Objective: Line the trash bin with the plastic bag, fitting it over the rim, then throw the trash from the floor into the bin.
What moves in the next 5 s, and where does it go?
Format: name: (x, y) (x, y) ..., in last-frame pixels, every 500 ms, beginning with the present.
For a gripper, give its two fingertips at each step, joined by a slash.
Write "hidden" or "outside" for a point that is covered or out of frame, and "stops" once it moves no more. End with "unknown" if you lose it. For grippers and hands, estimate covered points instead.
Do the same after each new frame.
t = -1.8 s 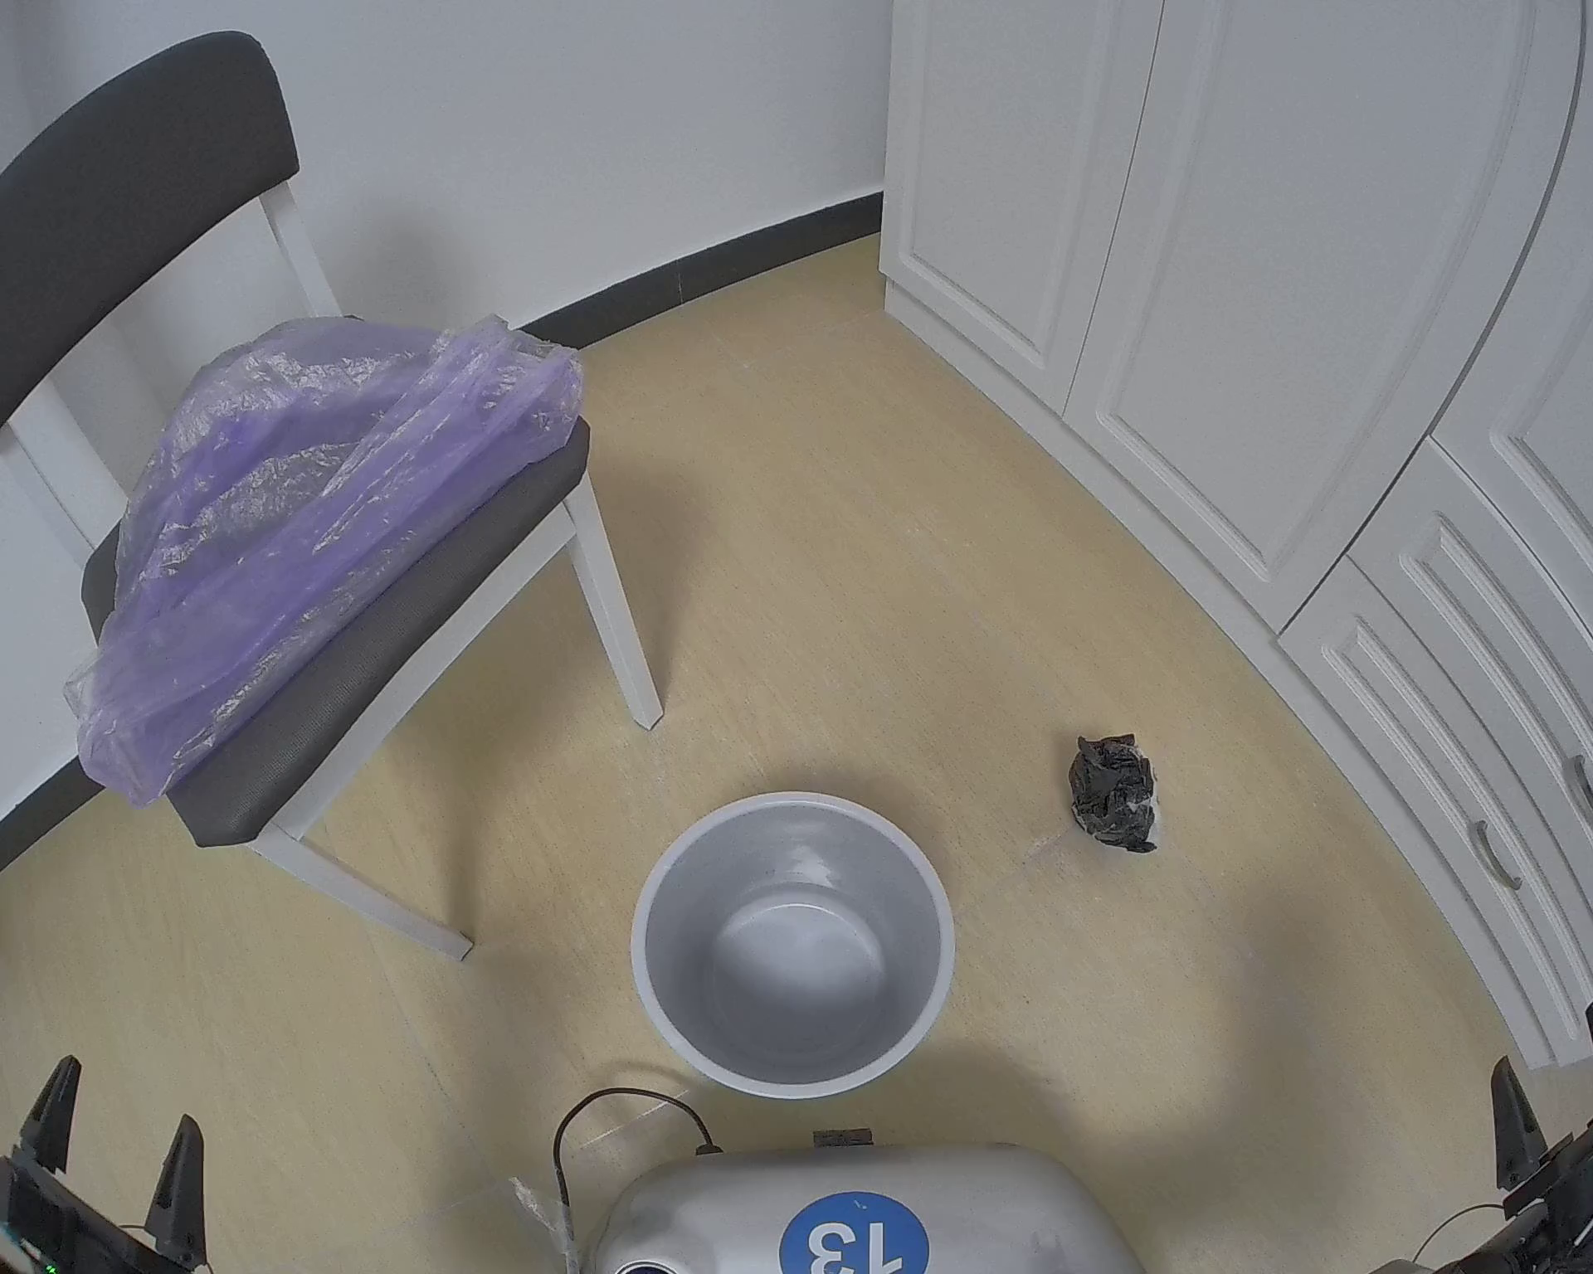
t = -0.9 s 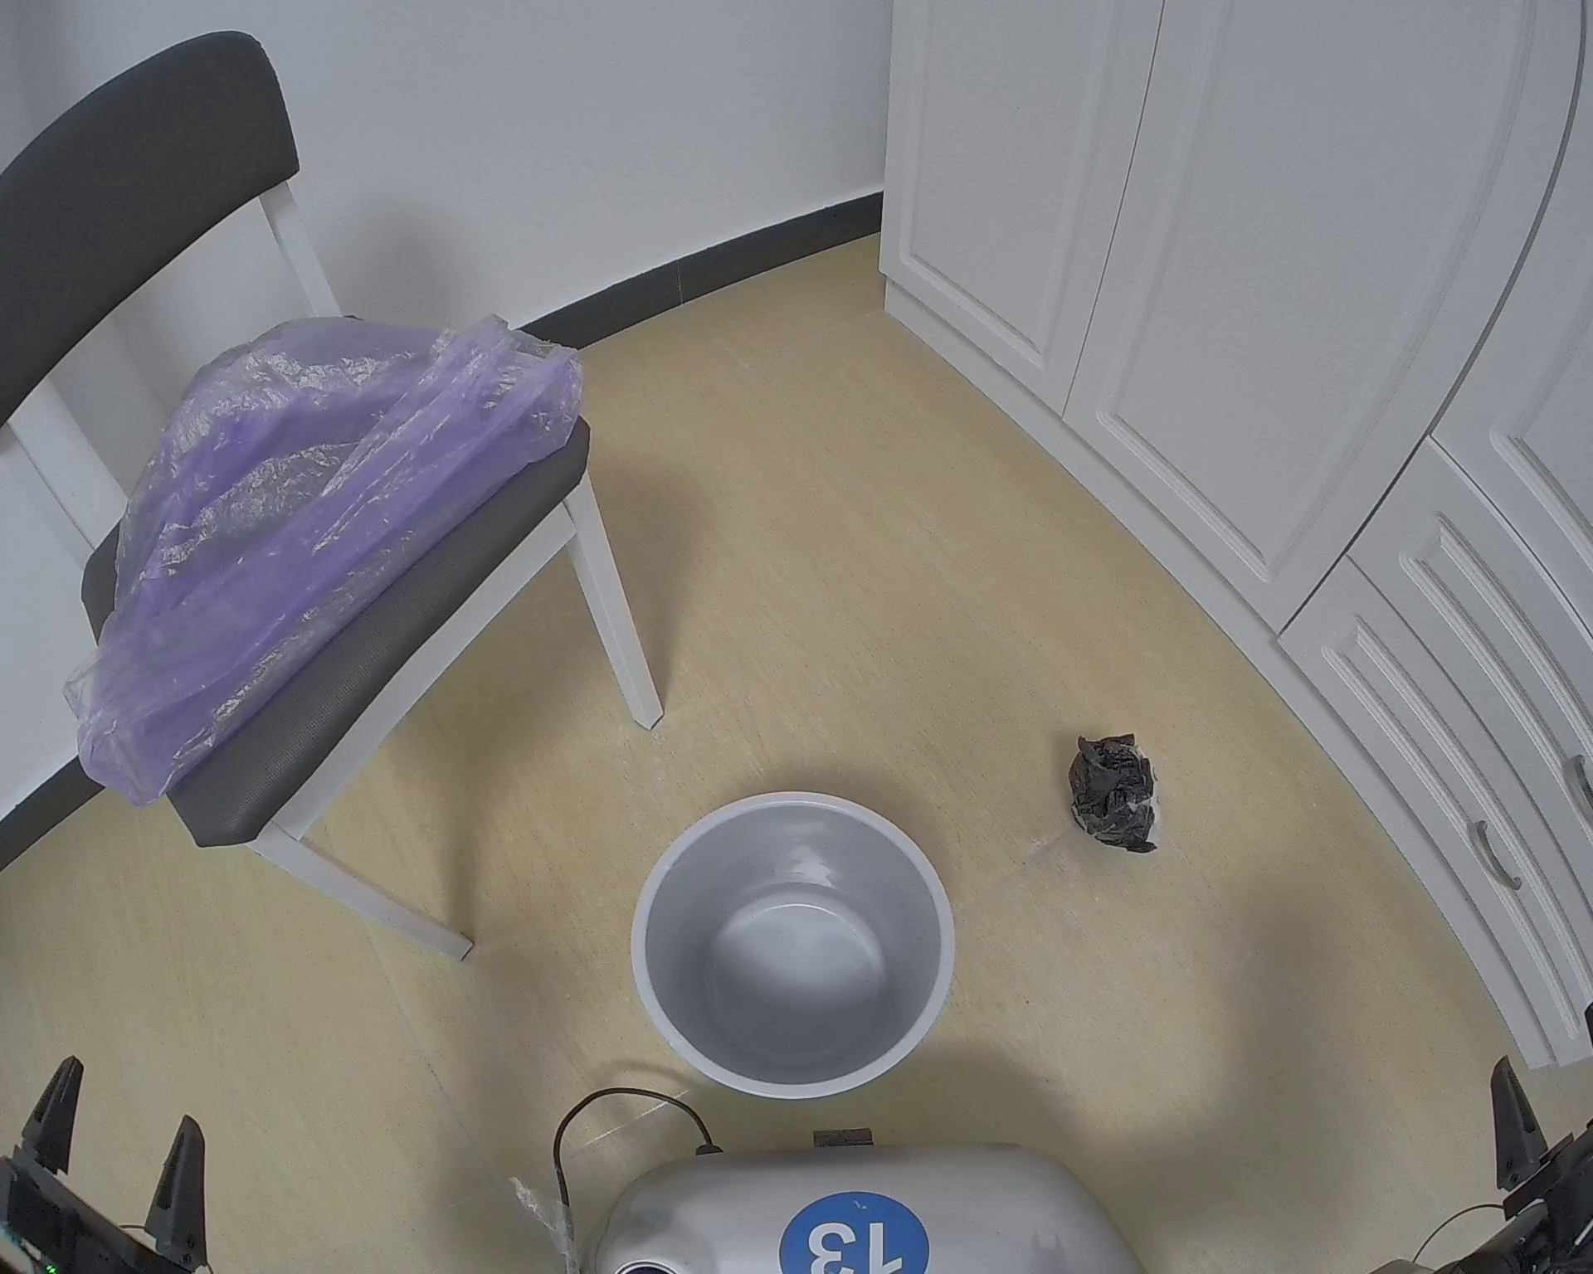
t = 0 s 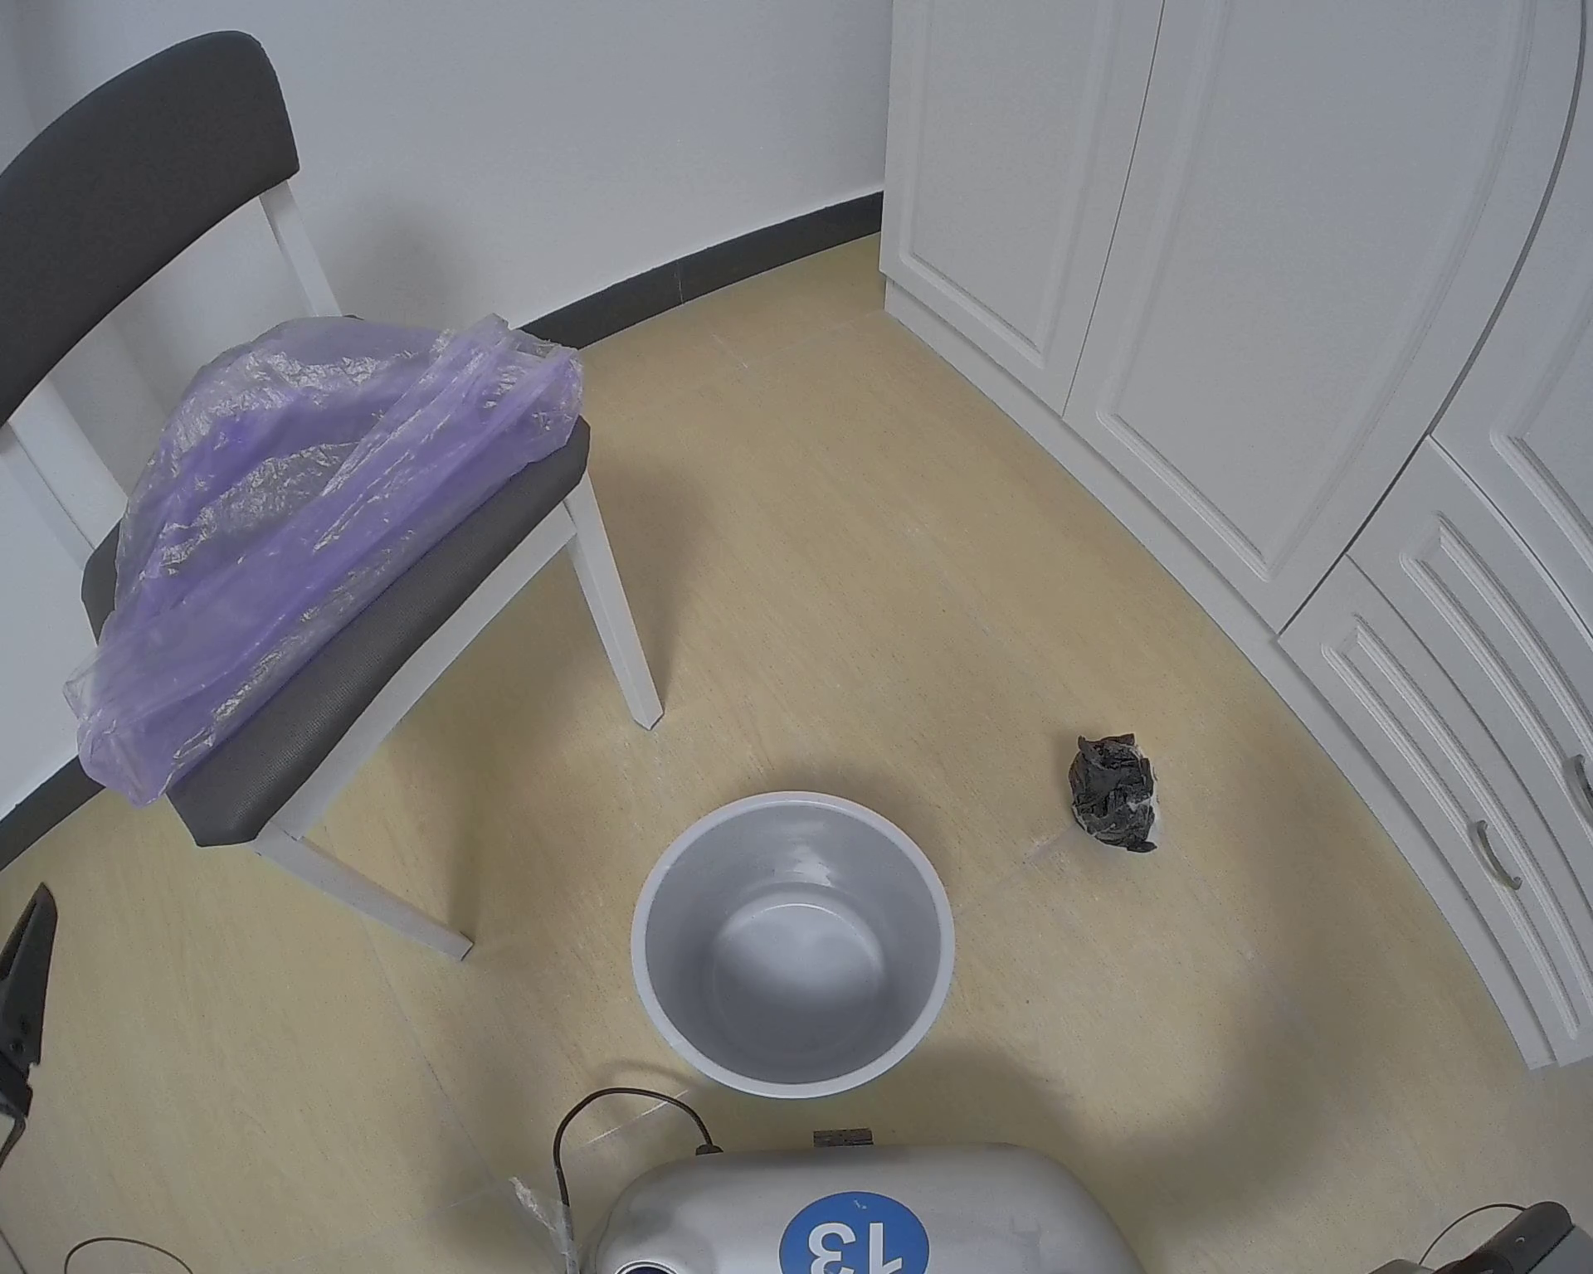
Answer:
purple plastic bag: (304, 517) (304, 517) (304, 517) (304, 516) (304, 511) (328, 490) (382, 435) (466, 397) (522, 434) (525, 455) (503, 433)
robot's left gripper: outside/(68, 891) (22, 782)/(140, 816) (50, 743)/(162, 763) (44, 724)/(153, 736) (93, 715)/(98, 716) (123, 557)/(129, 557) (228, 335)/(234, 333) (316, 167)/(323, 163) (345, 112)/(352, 107) (328, 75)/(335, 69) (320, 57)/(326, 51)
robot's right gripper: outside (1464, 662)/(1551, 657) (1428, 664)/(1517, 664) (1426, 661)/(1514, 664) (1424, 658)/(1512, 665) (1342, 584)/(1435, 608) (1123, 629)/(1247, 630) (1001, 663)/(1141, 652) (949, 661)/(1093, 657) (927, 694)/(1068, 692) (922, 690)/(997, 697)

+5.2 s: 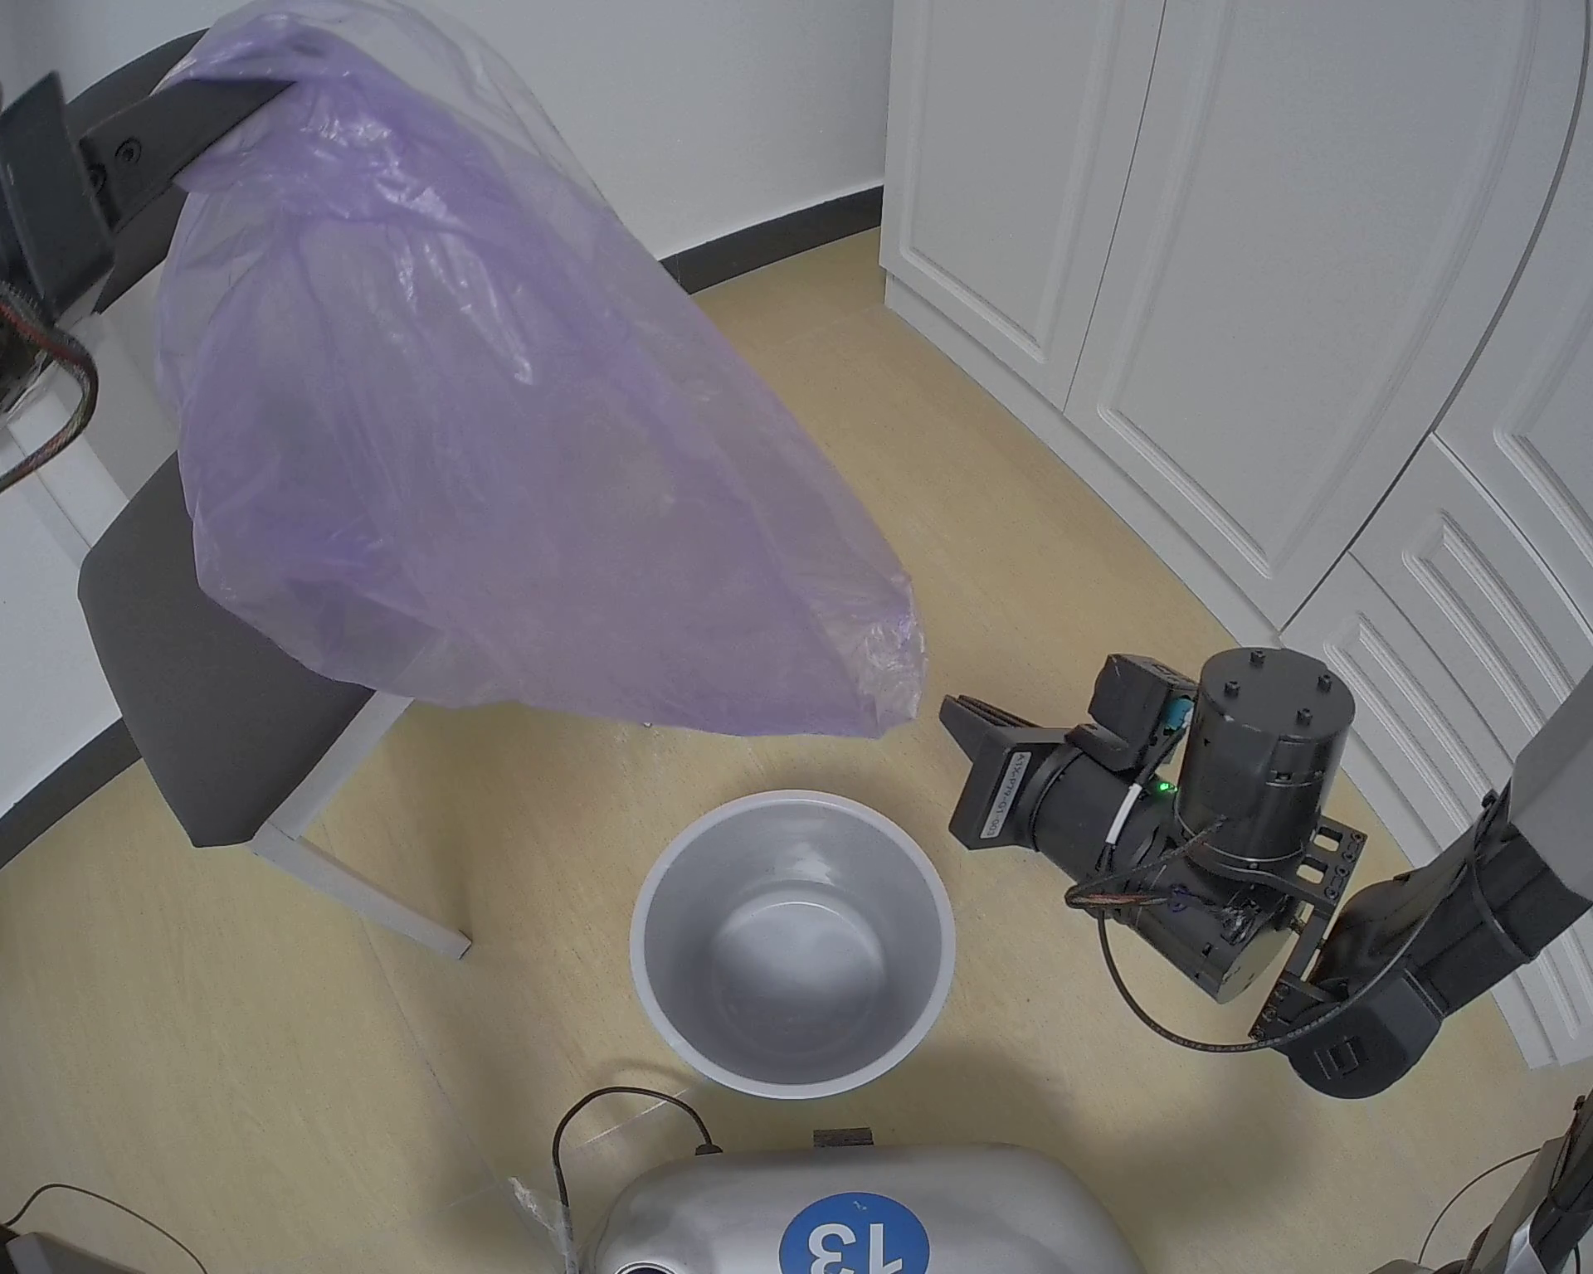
purple plastic bag: (495, 418) (484, 406) (485, 428) (523, 438) (655, 562) (736, 714) (762, 793) (776, 854) (789, 916) (810, 946) (831, 977)
robot's left gripper: (315, 62)/(322, 57) (276, 67)/(282, 61) (290, 64)/(296, 58) (294, 78)/(299, 73) (350, 430)/(356, 431) (389, 662)/(397, 666) (399, 763)/(406, 768) (468, 781)/(475, 786) (576, 862)/(583, 868) (653, 927)/(661, 933) (724, 924)/(732, 930)
robot's right gripper: (950, 707)/(957, 708) (921, 701)/(984, 703) (845, 653)/(979, 663) (897, 664)/(904, 665) (1033, 645)/(1039, 644) (1144, 634)/(1150, 633) (1174, 619)/(1180, 617) (1072, 794)/(1079, 790) (1002, 729)/(1009, 726) (994, 781)/(1000, 777) (992, 807)/(998, 804)

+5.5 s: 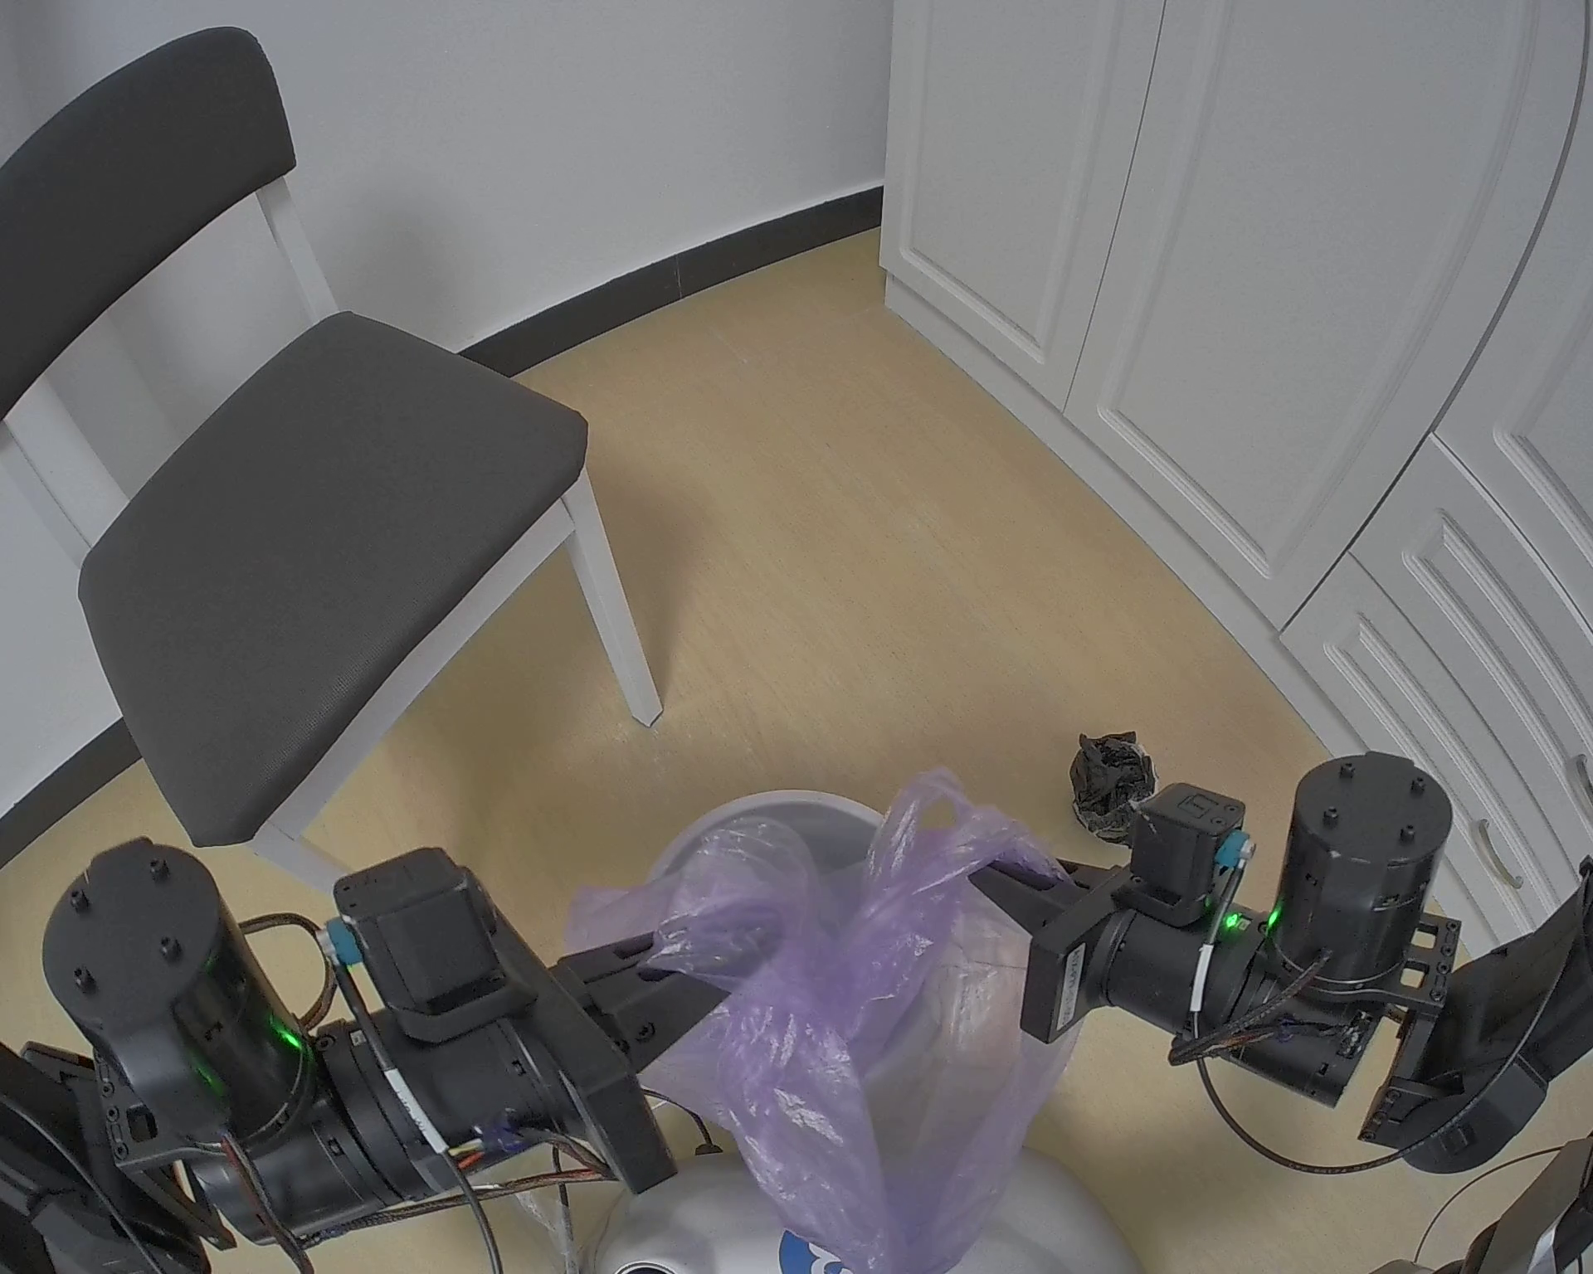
purple plastic bag: (851, 1008) (858, 994) (869, 960) (862, 940) (807, 938) (784, 947) (796, 941) (812, 934) (853, 921) (896, 913) (906, 923)
robot's left gripper: (775, 936)/(783, 941) (799, 899)/(807, 903) (785, 860)/(793, 863) (747, 856)/(754, 858) (656, 845)/(661, 846) (649, 851)/(654, 852) (650, 874)/(655, 876) (649, 872)/(655, 874) (634, 859)/(640, 862) (647, 883)/(653, 885) (656, 879)/(661, 882)
robot's right gripper: (972, 867)/(978, 864) (990, 851)/(997, 848) (993, 825)/(999, 822) (977, 803)/(982, 801) (898, 820)/(904, 818) (863, 851)/(868, 849) (879, 811)/(885, 810) (933, 794)/(939, 793) (1013, 765)/(1019, 764) (1024, 725)/(1029, 723) (1042, 791)/(1047, 788)

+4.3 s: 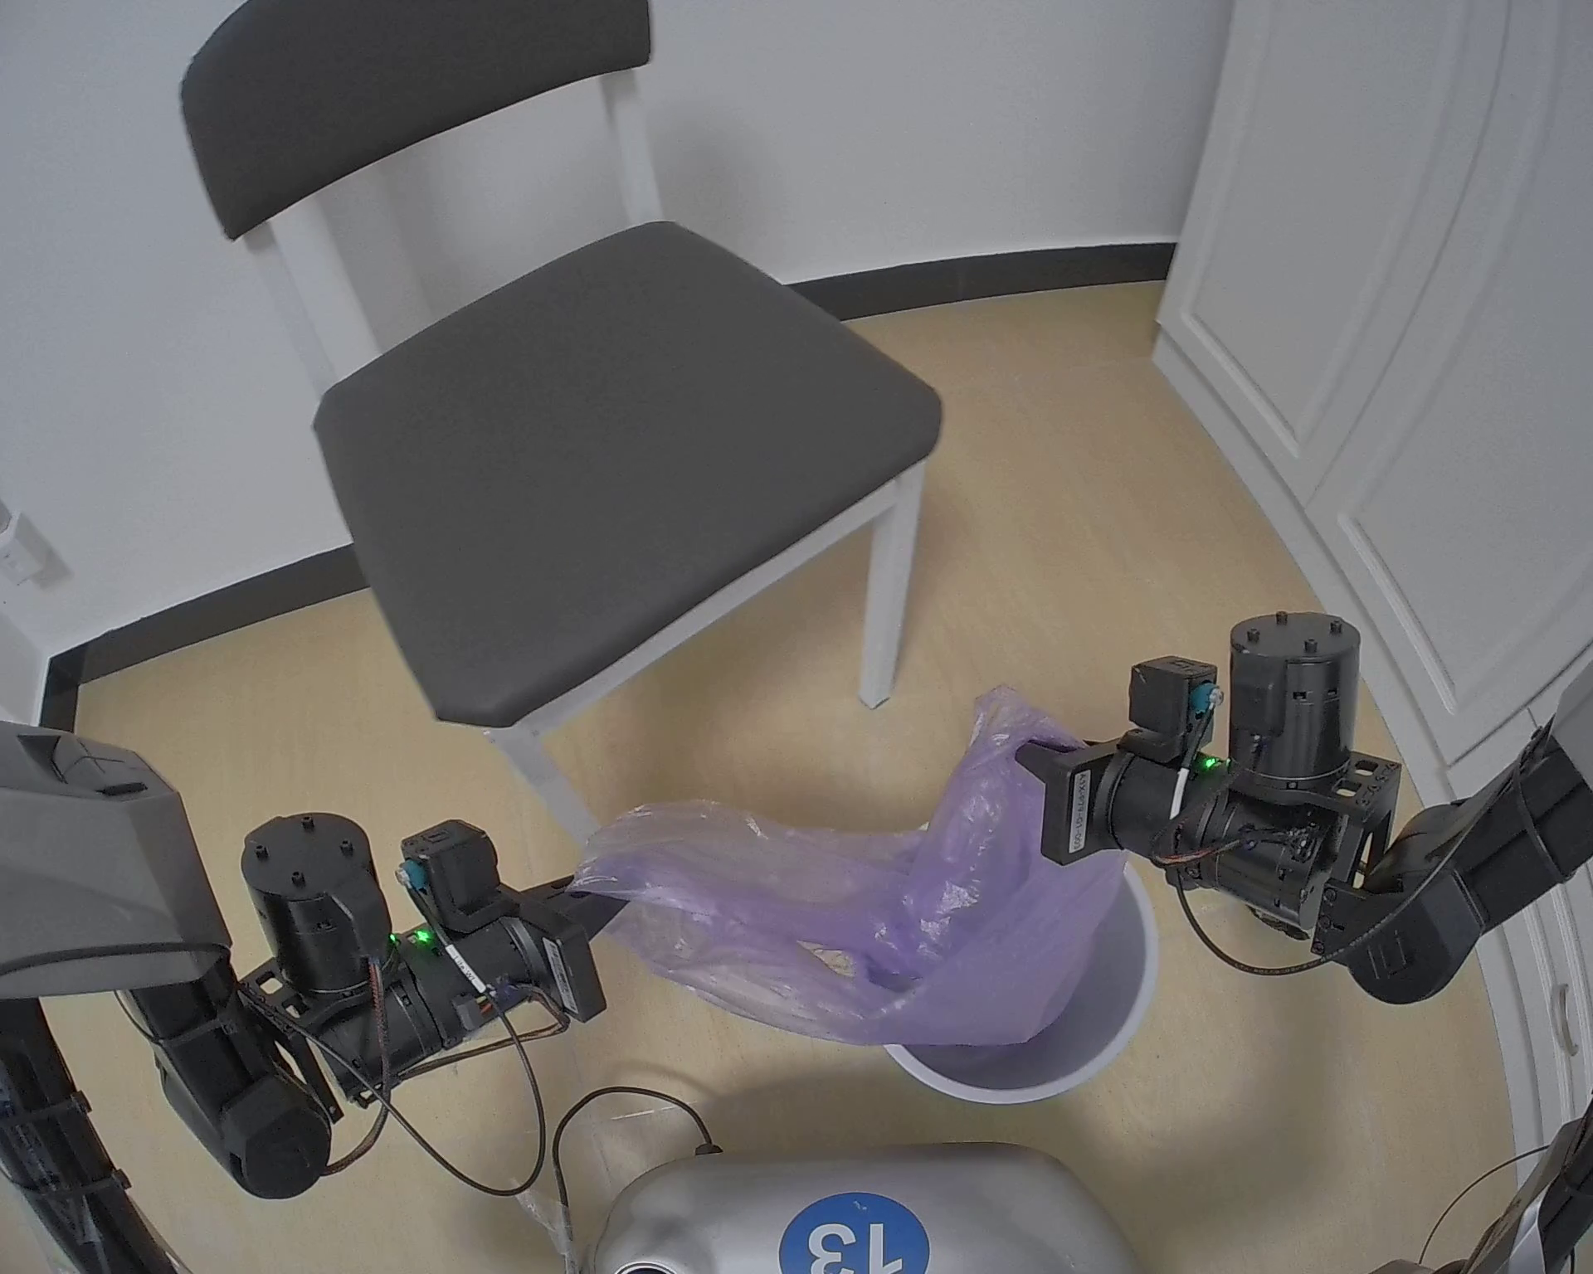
purple plastic bag: (889, 911) (906, 916) (906, 933) (906, 939) (906, 930) (908, 923) (912, 937) (916, 951) (920, 981) (924, 1011) (932, 1021)
robot's left gripper: (640, 877)/(646, 879) (651, 878)/(657, 880) (662, 885)/(668, 888) (673, 896)/(679, 898) (681, 897)/(686, 900) (691, 903)/(696, 906) (693, 899)/(699, 901) (695, 882)/(701, 884) (698, 900)/(704, 902) (678, 1005)/(684, 1008) (693, 1001)/(699, 1004)
robot's right gripper: (1019, 740)/(1025, 739) (1030, 754)/(1036, 751) (1058, 800)/(1064, 796) (1070, 827)/(1075, 823) (1081, 785)/(1086, 781) (1058, 752)/(1063, 749) (1089, 852)/(1094, 849) (1121, 867)/(1125, 863) (1153, 950)/(1156, 945) (1198, 987)/(1201, 982) (1195, 998)/(1198, 993)

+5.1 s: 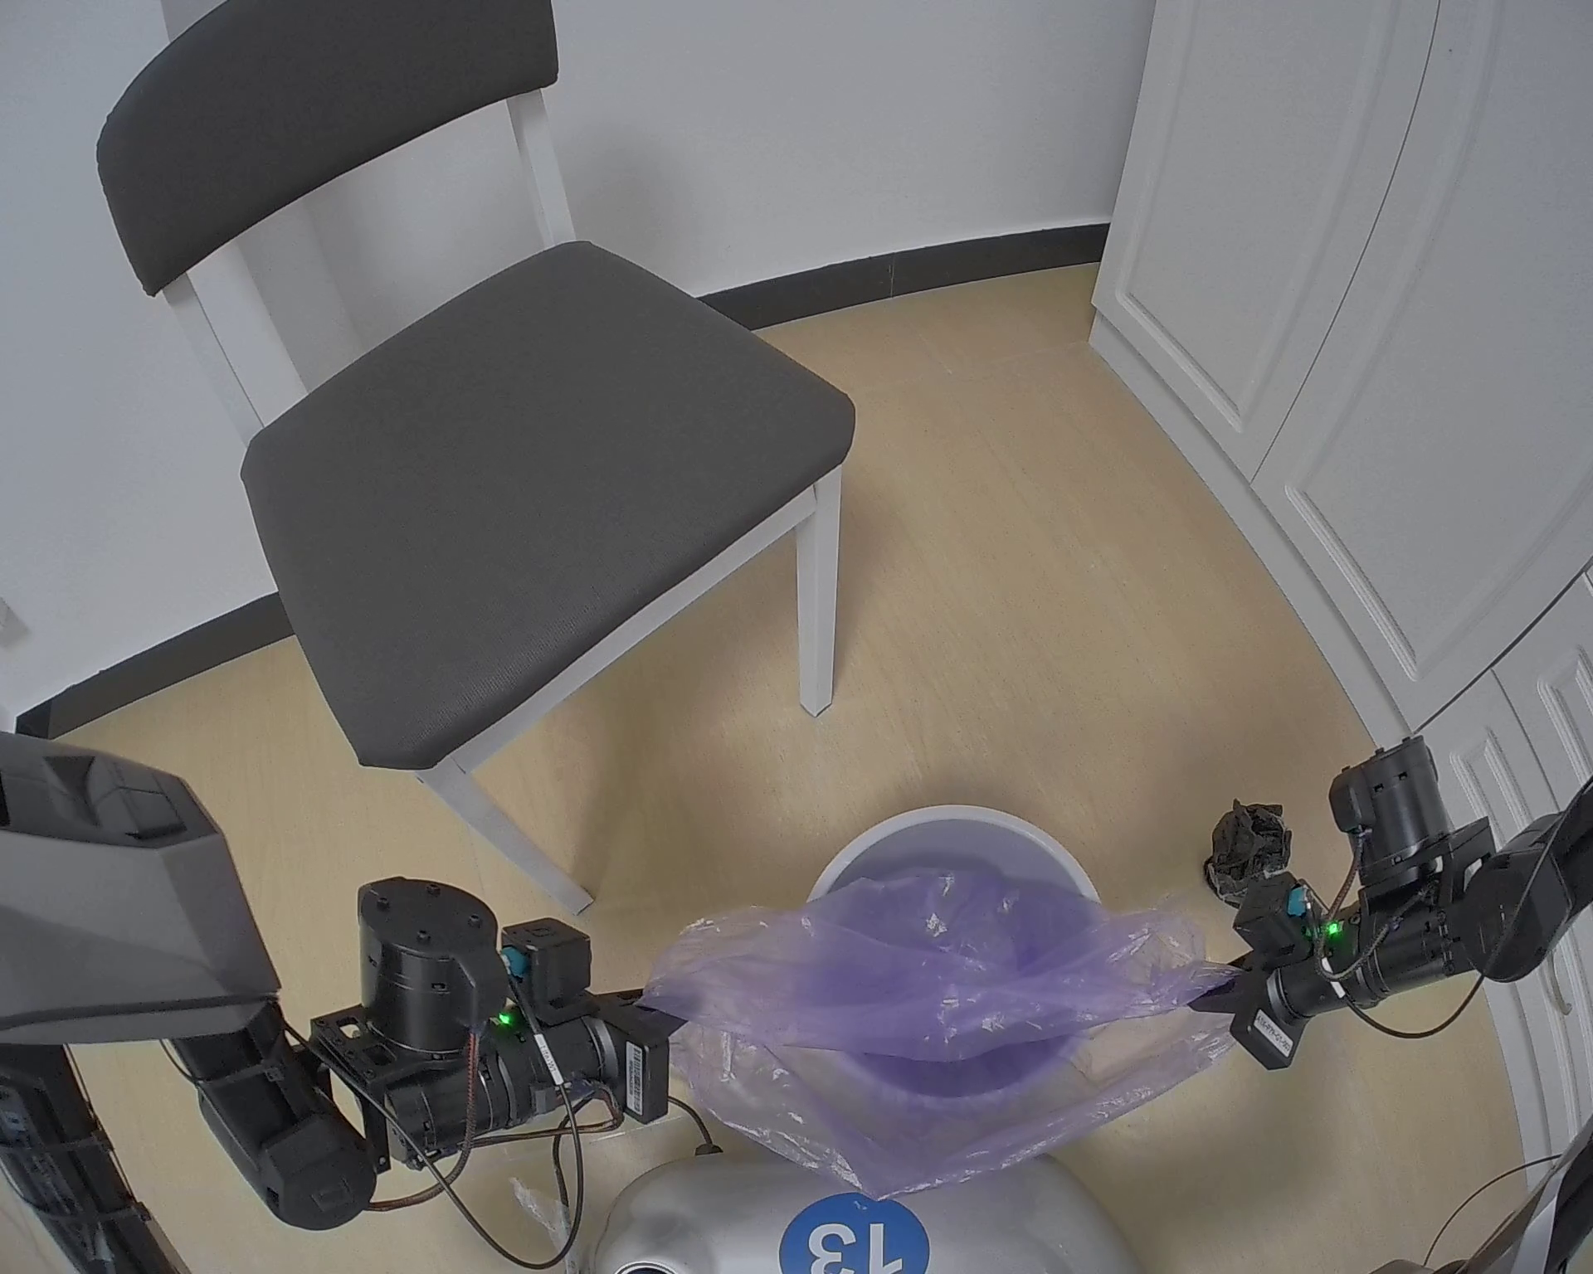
robot's left gripper: (697, 1002)/(703, 1005) (703, 947)/(709, 949) (708, 1002)/(714, 1005) (695, 1020)/(700, 1024) (747, 986)/(751, 991) (724, 932)/(729, 936) (731, 999)/(735, 1004) (757, 995)/(763, 999) (727, 974)/(796, 1035) (674, 959)/(777, 1047) (668, 958)/(772, 1046)
robot's right gripper: (1189, 1000)/(1191, 995) (1148, 950)/(1151, 946) (1159, 969)/(1162, 964) (1142, 923)/(1145, 917) (1139, 991)/(1142, 985) (1157, 972)/(1159, 967) (1129, 1046)/(1131, 1041) (1143, 1031)/(1145, 1026) (1141, 1019)/(1197, 905) (1131, 904)/(1210, 792) (1174, 1001)/(1235, 881)

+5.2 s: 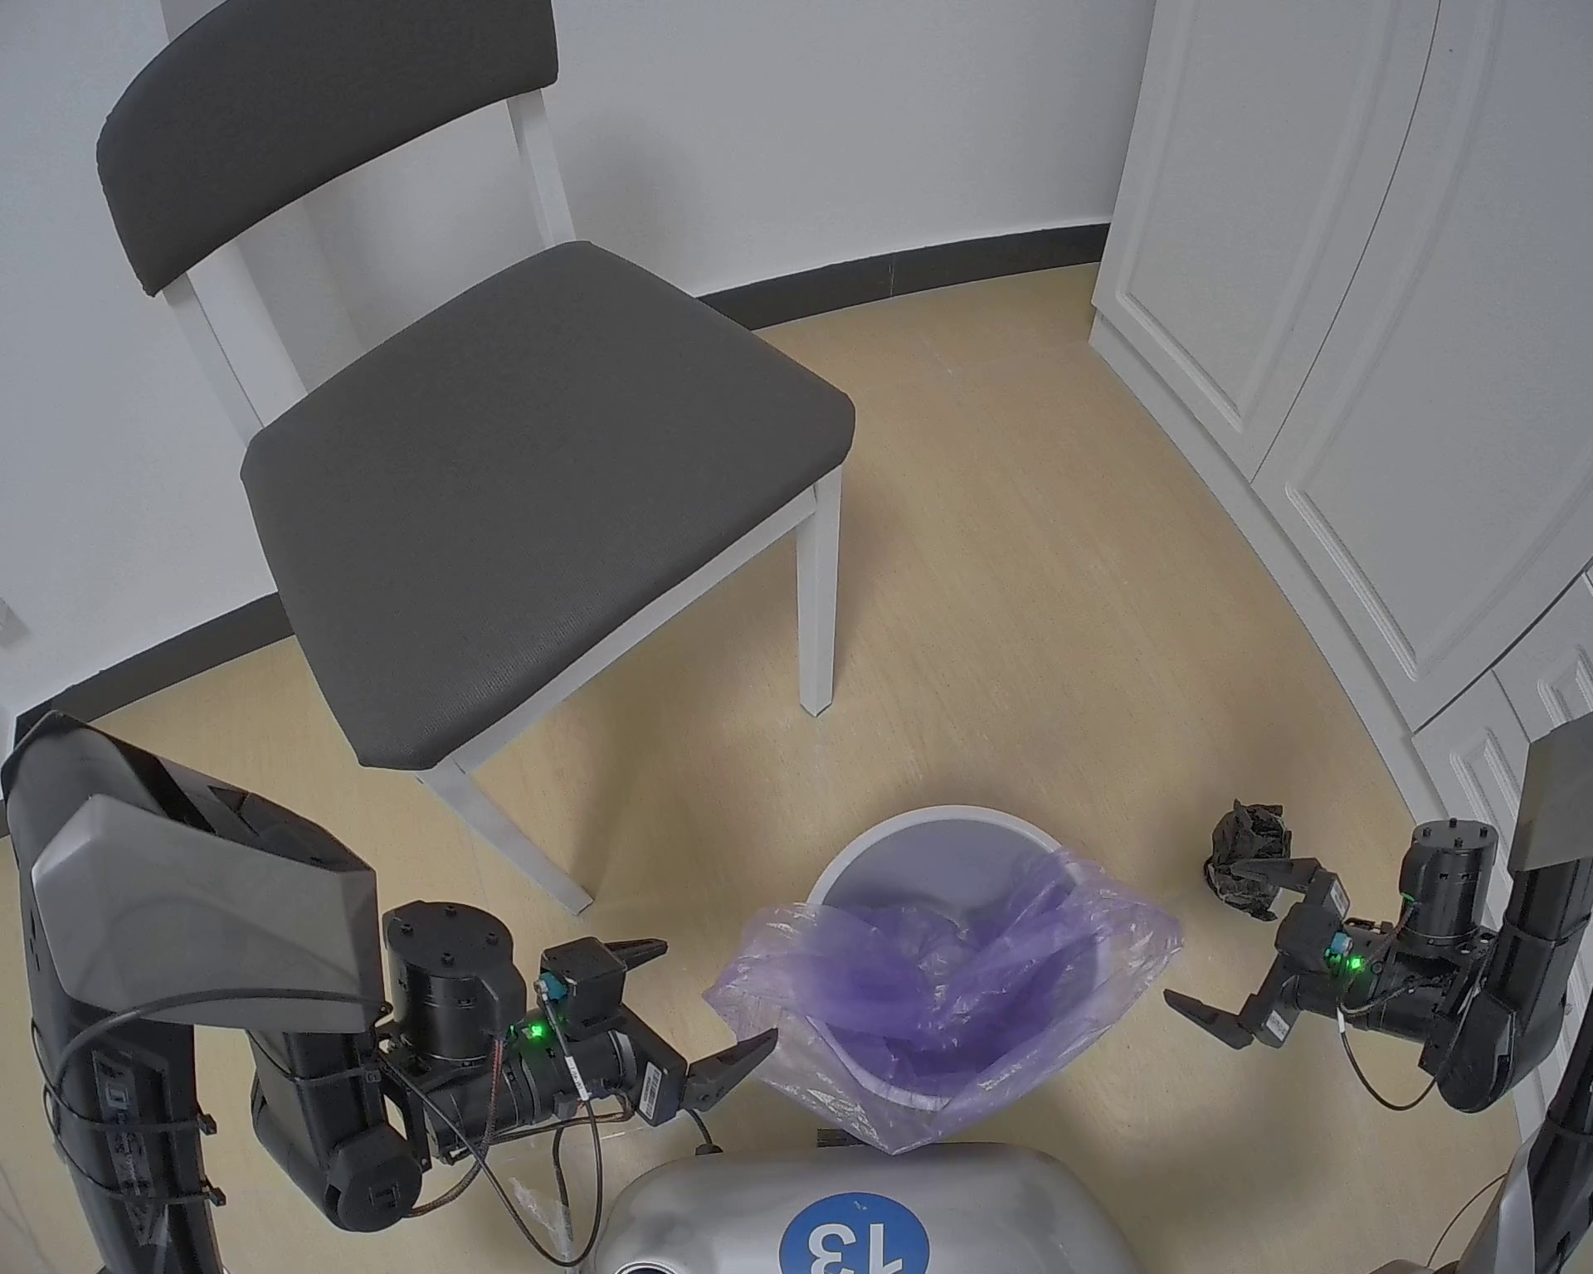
robot's right gripper: (1164, 987)/(1230, 868) (1037, 913)/(1099, 779) (889, 948)/(933, 809) (910, 1006)/(936, 879) (907, 1031)/(925, 911) (897, 1022)/(913, 918) (910, 952)/(911, 947) (941, 848)/(942, 842) (938, 950)/(945, 900) (890, 1003)/(908, 883) (895, 932)/(896, 924)

